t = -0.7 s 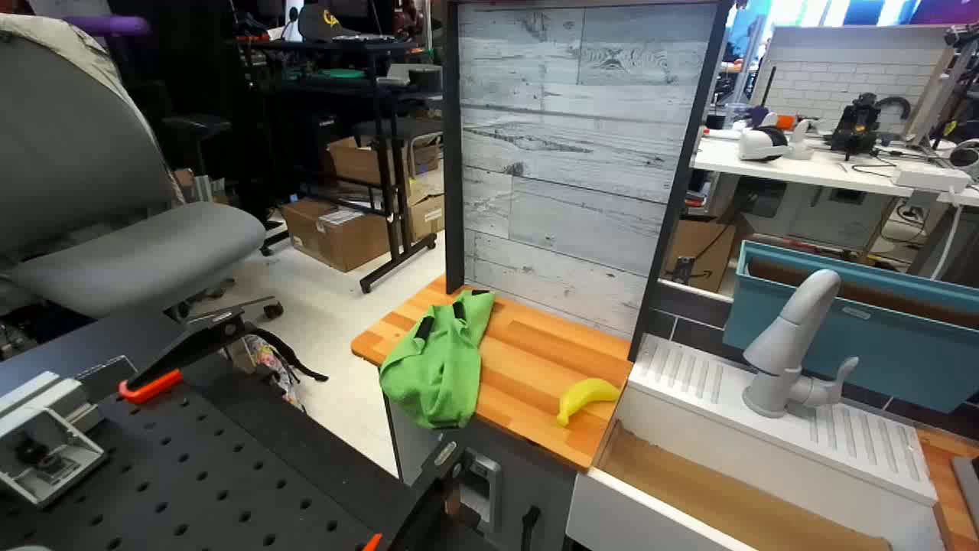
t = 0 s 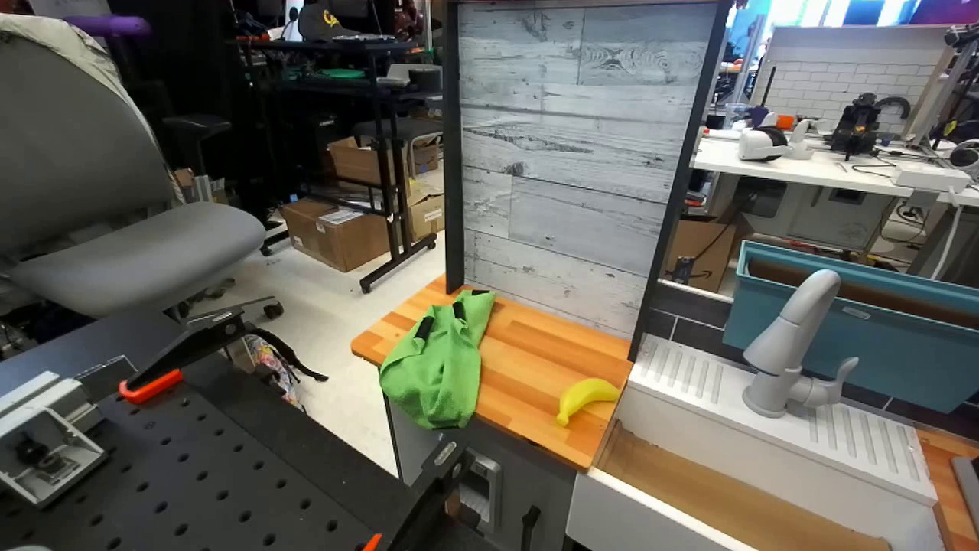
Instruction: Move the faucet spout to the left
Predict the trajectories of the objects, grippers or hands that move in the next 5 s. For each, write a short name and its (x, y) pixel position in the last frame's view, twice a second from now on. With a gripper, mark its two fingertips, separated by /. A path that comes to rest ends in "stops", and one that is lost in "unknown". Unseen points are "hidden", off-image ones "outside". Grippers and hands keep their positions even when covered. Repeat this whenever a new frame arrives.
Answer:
gripper: outside outside outside outside outside outside outside (805, 111)/(683, 85) (818, 222)/(716, 180) (801, 275)/(714, 232) (834, 318)/(747, 271)

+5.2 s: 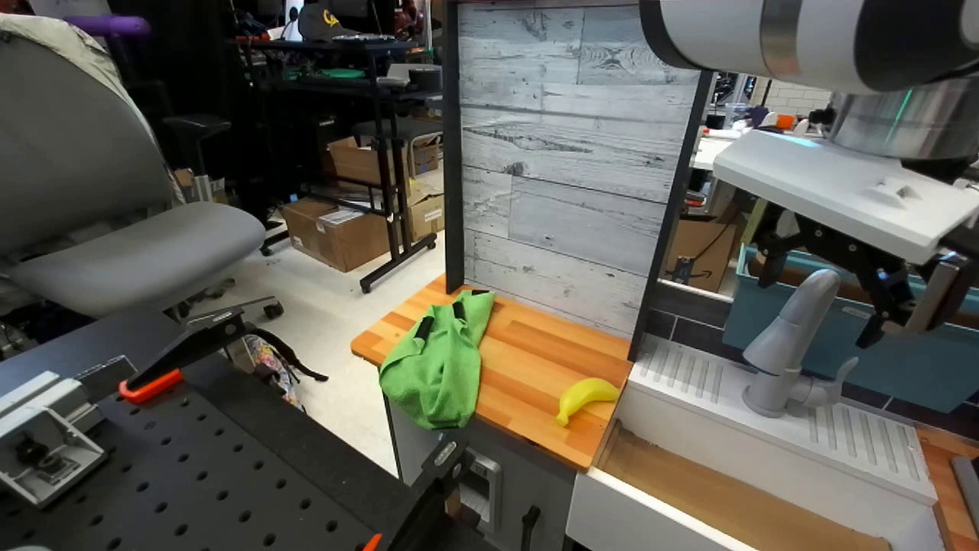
gray faucet spout: (791, 323) (791, 323) (790, 323) (786, 321) (785, 320) (782, 317) (778, 312) (774, 308) (772, 303) stops
gripper: (861, 340)/(768, 288) (853, 361)/(761, 307) (813, 341)/(742, 304) (786, 334)/(761, 321) (783, 334)/(759, 321) (773, 329)/(750, 316) (761, 319)/(741, 306) (751, 311)/(733, 297) (732, 293)/(716, 280) (730, 289)/(706, 267) (744, 281)/(696, 238)

